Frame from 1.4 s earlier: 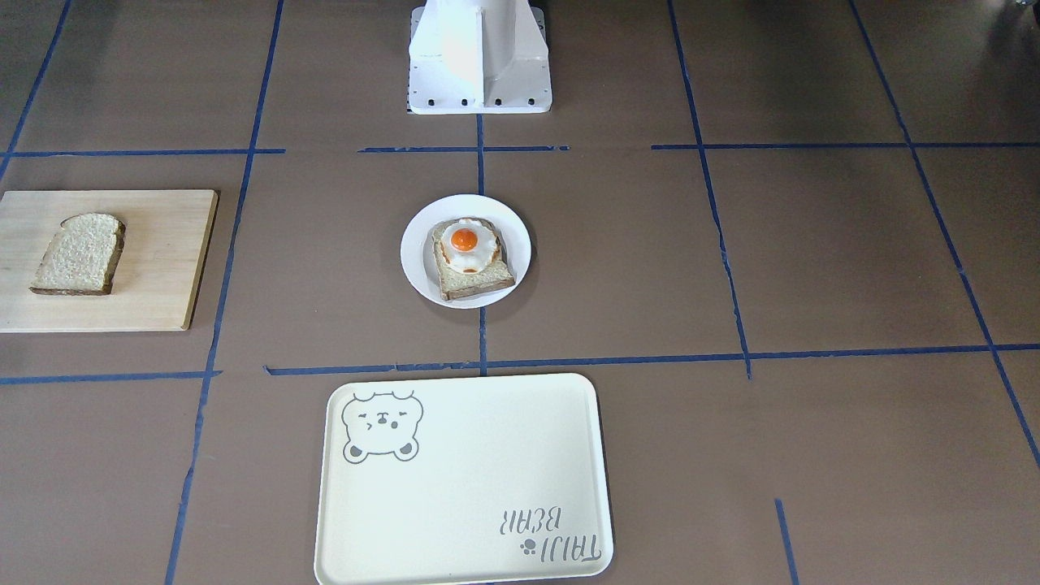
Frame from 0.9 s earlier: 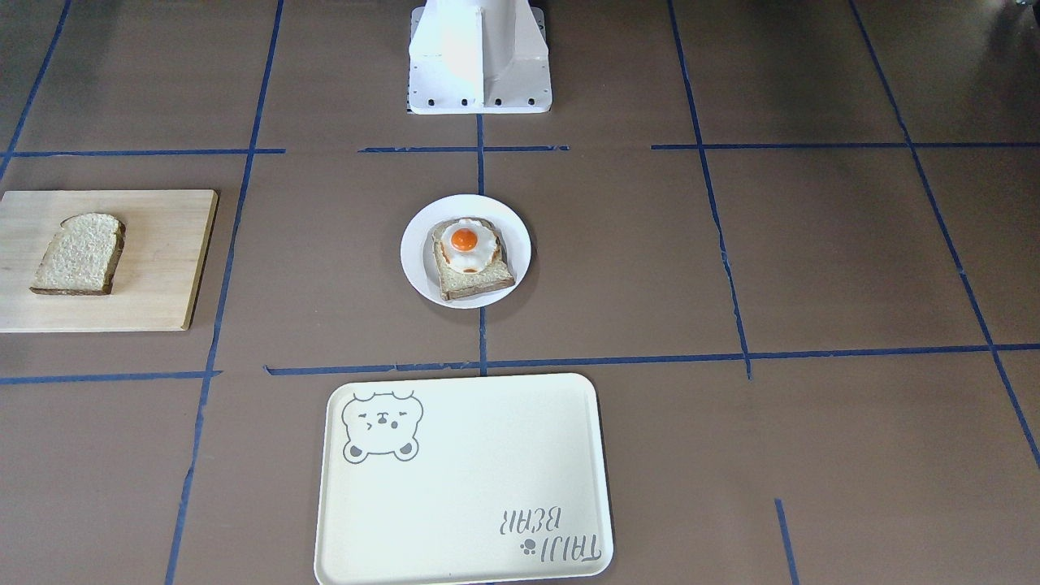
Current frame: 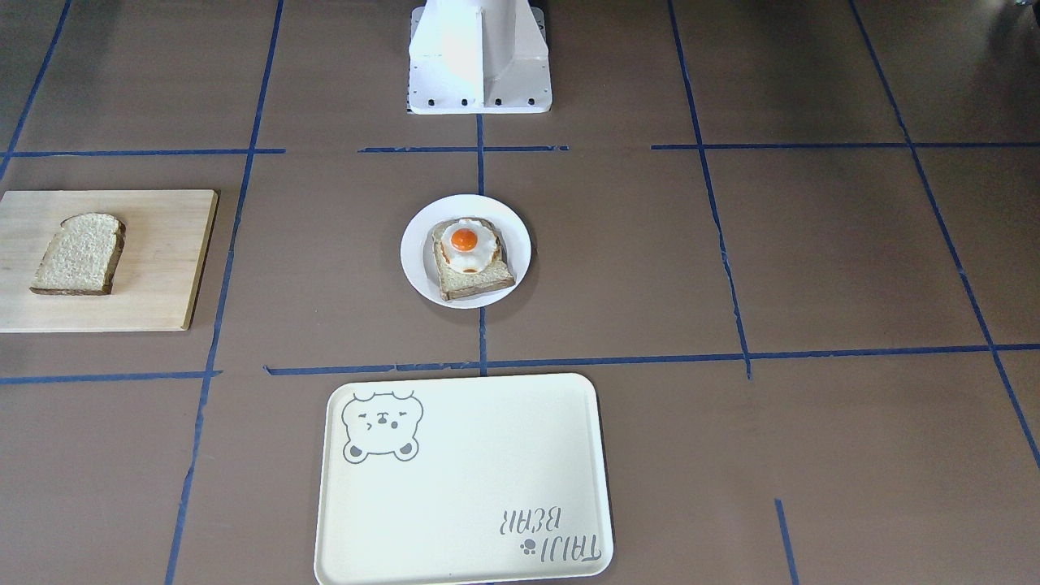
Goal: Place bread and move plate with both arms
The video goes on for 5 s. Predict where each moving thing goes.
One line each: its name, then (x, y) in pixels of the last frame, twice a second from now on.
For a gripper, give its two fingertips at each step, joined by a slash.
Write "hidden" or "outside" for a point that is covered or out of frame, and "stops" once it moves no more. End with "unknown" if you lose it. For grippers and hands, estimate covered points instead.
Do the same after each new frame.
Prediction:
robot's left gripper: outside outside outside outside/(994, 223) outside/(984, 223) stops
robot's right gripper: outside outside outside outside (0, 243)/outside (46, 236)/outside (62, 235)/(7, 235) (69, 256)/(17, 257) (70, 254)/(22, 257) stops

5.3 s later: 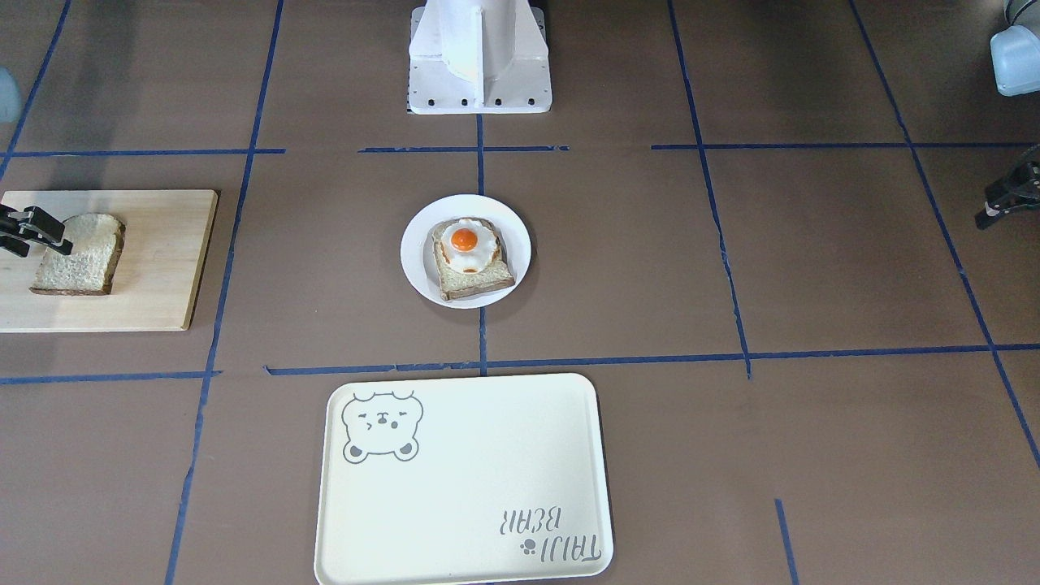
plain bread slice: (80, 255) (78, 255) (77, 255) (118, 256) (176, 256) (255, 254) (360, 249) (466, 243) stops
robot's right gripper: (69, 249)/(26, 251) (61, 250)/(45, 251) (53, 250)/(51, 250) (59, 233)/(57, 234) (86, 231)/(83, 232) (283, 246)/(281, 247) (439, 237)/(436, 237) (457, 231)/(455, 232) (446, 238)/(444, 238) stops

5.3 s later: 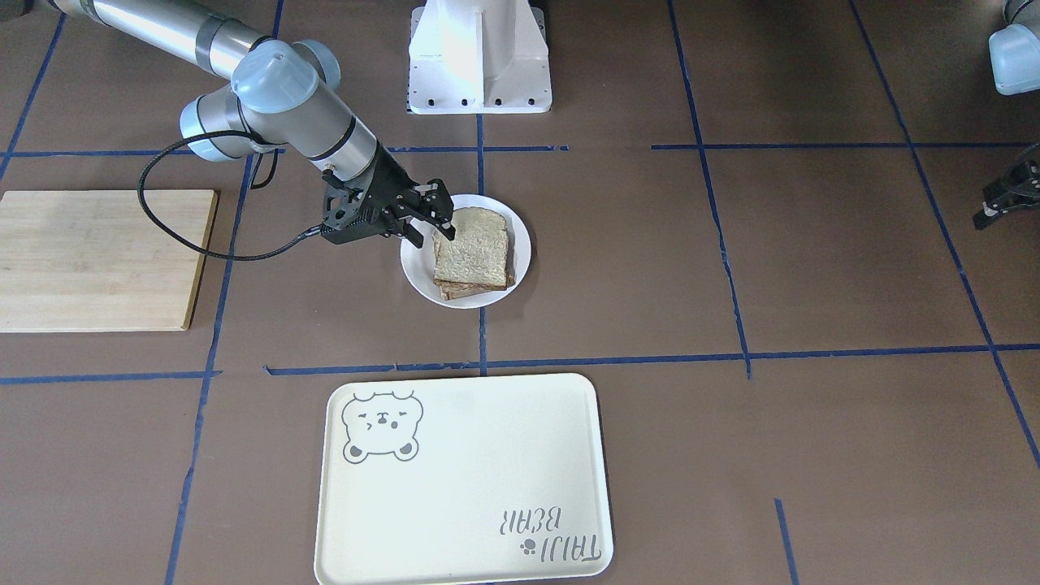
plain bread slice: (471, 249) (471, 249) (471, 249) (471, 249) (471, 249) (471, 249) (471, 249) (469, 249) (465, 250) (460, 250) (450, 250)
robot's left gripper: outside/(977, 224) (970, 242)/(913, 231) (796, 261)/(745, 251) (664, 267)/(618, 258) (593, 270)/(552, 264) (562, 254)/(529, 248) (545, 249)/(518, 245) (535, 248)/(513, 244) (526, 249)/(509, 247) (519, 248)/(511, 247) (510, 242)/(507, 241)
robot's right gripper: (450, 237)/(423, 244) (413, 249)/(361, 256) (307, 290)/(242, 297) (192, 287)/(107, 300) (151, 274)/(64, 291) (138, 270)/(51, 286) stops

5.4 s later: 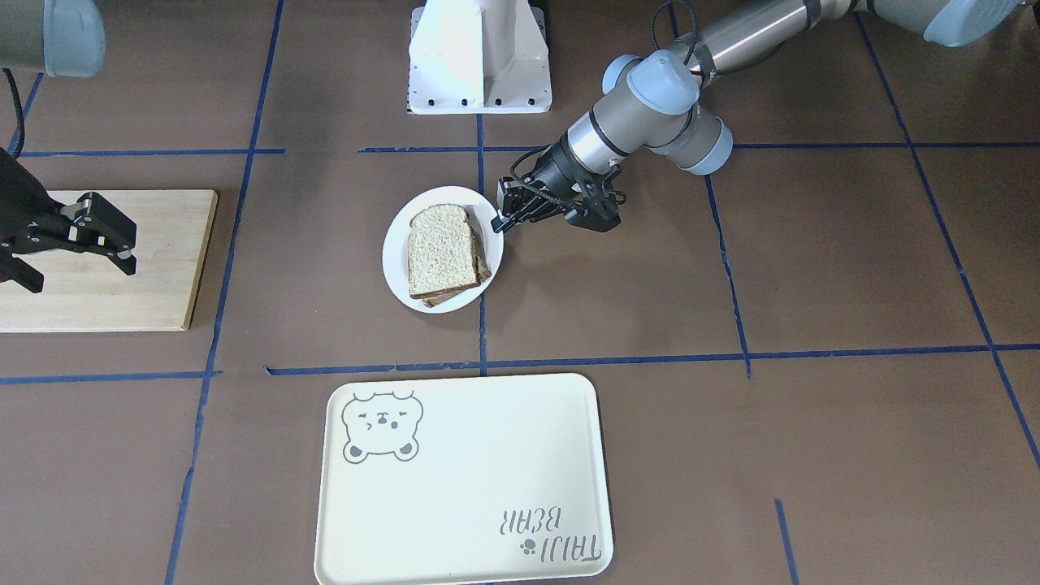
plain bread slice: (442, 250) (433, 257) (424, 263) (416, 278) (416, 348) (428, 398) (444, 440) (453, 467) stops
round white plate: (442, 249) (431, 254) (420, 260) (411, 275) (407, 343) (419, 391) (437, 432) (446, 457) stops
bread slice with fried egg: (449, 258) (439, 265) (429, 271) (421, 286) (420, 353) (431, 401) (447, 442) (456, 467) stops
robot's left gripper: (499, 230)/(497, 230) (486, 217)/(484, 216) (481, 214)/(479, 214) (471, 242)/(470, 241) (456, 301)/(455, 301) (474, 353)/(473, 353) (488, 395)/(487, 395) (487, 401)/(486, 401) (487, 406)/(479, 410) (506, 400)/(477, 414) (579, 367)/(531, 381)
robot's right gripper: (131, 268)/(45, 285) (132, 265)/(47, 282) (127, 265)/(41, 282) (110, 266)/(23, 282) (101, 267)/(13, 282) stops

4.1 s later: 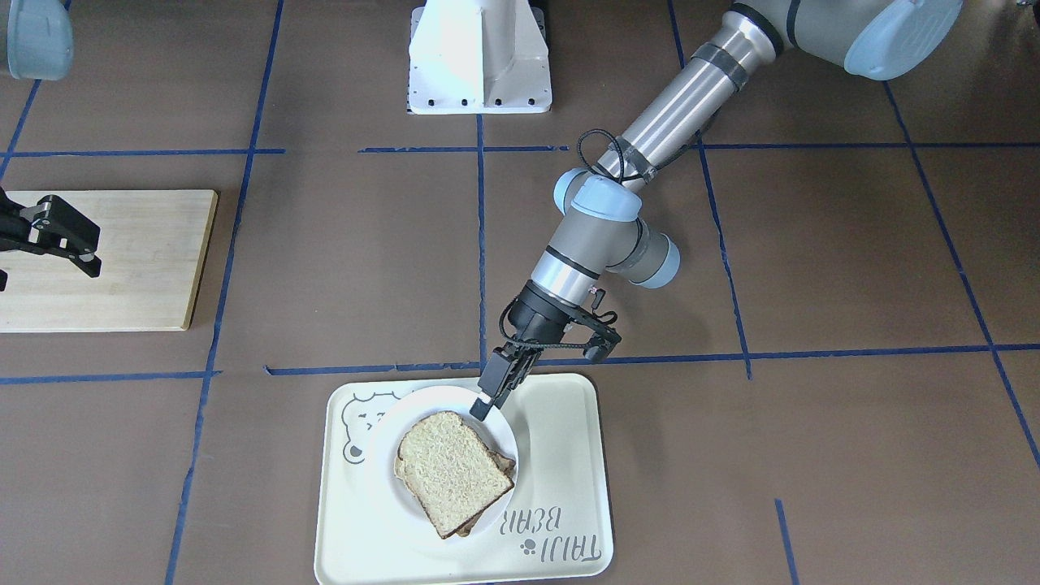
robot's left gripper: (490, 408)/(478, 414) (523, 390)/(486, 405) (611, 358)/(561, 372) (776, 322)/(712, 325) (959, 291)/(891, 286) outside/(1018, 247) outside outside outside stops
robot's right gripper: (95, 270)/(9, 283) (95, 270)/(9, 283) (93, 266)/(8, 280) (1, 256)/outside outside outside outside outside outside outside outside

